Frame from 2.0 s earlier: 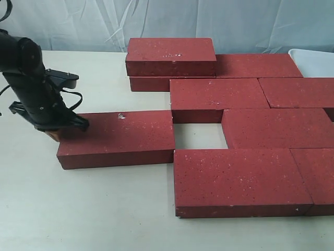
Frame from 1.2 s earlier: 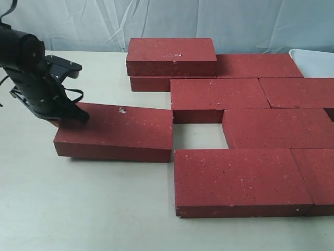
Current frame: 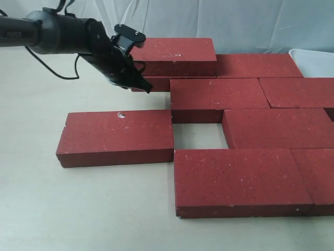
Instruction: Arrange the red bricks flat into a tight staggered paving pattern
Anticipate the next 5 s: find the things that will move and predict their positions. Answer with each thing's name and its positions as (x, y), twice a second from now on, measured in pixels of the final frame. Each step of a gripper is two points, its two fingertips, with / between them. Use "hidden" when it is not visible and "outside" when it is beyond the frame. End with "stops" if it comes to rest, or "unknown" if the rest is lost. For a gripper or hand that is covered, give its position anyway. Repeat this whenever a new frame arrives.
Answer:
robot's left gripper: (134, 86)/(134, 86) (153, 99)/(153, 99) (155, 104)/(155, 104) (155, 108)/(155, 109) (158, 111)/(159, 111) (155, 105)/(156, 105) (64, 87)/(65, 87) (34, 140)/(35, 140) (61, 136)/(62, 136) (68, 133)/(68, 133) (41, 120)/(60, 123)

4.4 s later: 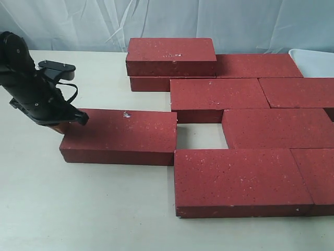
red brick with white chip: (120, 136) (119, 136) (118, 136) (123, 133) (128, 129) (128, 129) (128, 129) (128, 130) (146, 133) (168, 136) (175, 136)
robot's left gripper: (69, 133)/(69, 133) (49, 128)/(62, 130) (131, 139)/(131, 139) (158, 159)/(158, 159) (169, 153)/(170, 154) (171, 159)/(171, 159) (67, 101)/(67, 101) (71, 129)/(71, 129) (85, 148)/(85, 148) (114, 155)/(114, 155) (108, 153)/(122, 159)

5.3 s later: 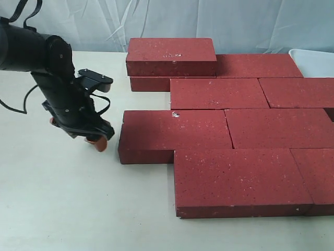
red brick with white specks: (171, 57) (171, 57) (171, 57) (171, 57) (171, 57) (171, 57) (171, 57) (171, 56) (171, 55) (175, 36) (134, 67)
robot's left gripper: (80, 138)/(104, 150) (50, 109)/(51, 110) (27, 61)/(28, 62) (19, 77)/(20, 77) (14, 61)/(14, 61) outside stops
robot's right gripper: outside outside outside outside outside (211, 37)/(211, 37) (167, 67)/(172, 37) (164, 73)/(167, 44) (166, 68)/(167, 57) (166, 44)/(168, 32) (125, 81)/(124, 66)

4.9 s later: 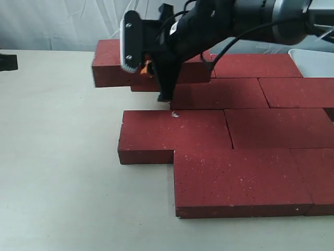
red brick with white specks: (152, 62) (65, 85) (64, 98) (69, 97) (71, 98) (72, 99) (73, 99) (78, 98) (77, 102) stops
robot's right gripper: (145, 75)/(145, 62) (63, 99)/(62, 85) (57, 110)/(57, 98) (64, 106)/(66, 94) (60, 118)/(64, 90) (42, 85)/(44, 80) (81, 86)/(81, 86) (98, 92)/(98, 92) (95, 94)/(95, 94) (91, 79)/(91, 79) (90, 89)/(95, 74)

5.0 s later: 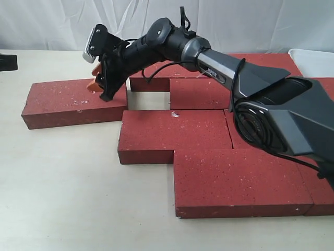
red brick with white specks: (77, 102) (78, 101) (79, 98) (79, 98) (80, 101) (80, 104) (82, 102) (82, 102) (91, 99) (108, 99) (121, 99)
robot's right gripper: (90, 89)/(95, 74) (98, 95)/(106, 83) (93, 94)/(105, 83) (98, 56)/(100, 55) (109, 66)/(109, 66) (116, 84)/(116, 84) (120, 85)/(120, 84) (106, 86)/(106, 85) (109, 94)/(109, 94) (126, 95)/(126, 95) (144, 93)/(144, 93)

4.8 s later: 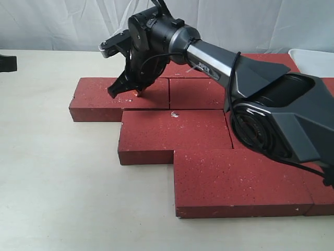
robot's right gripper: (138, 94)/(138, 94) (145, 87)/(145, 87) (175, 83)/(175, 82) (324, 88)/(324, 88) outside outside outside outside outside outside outside

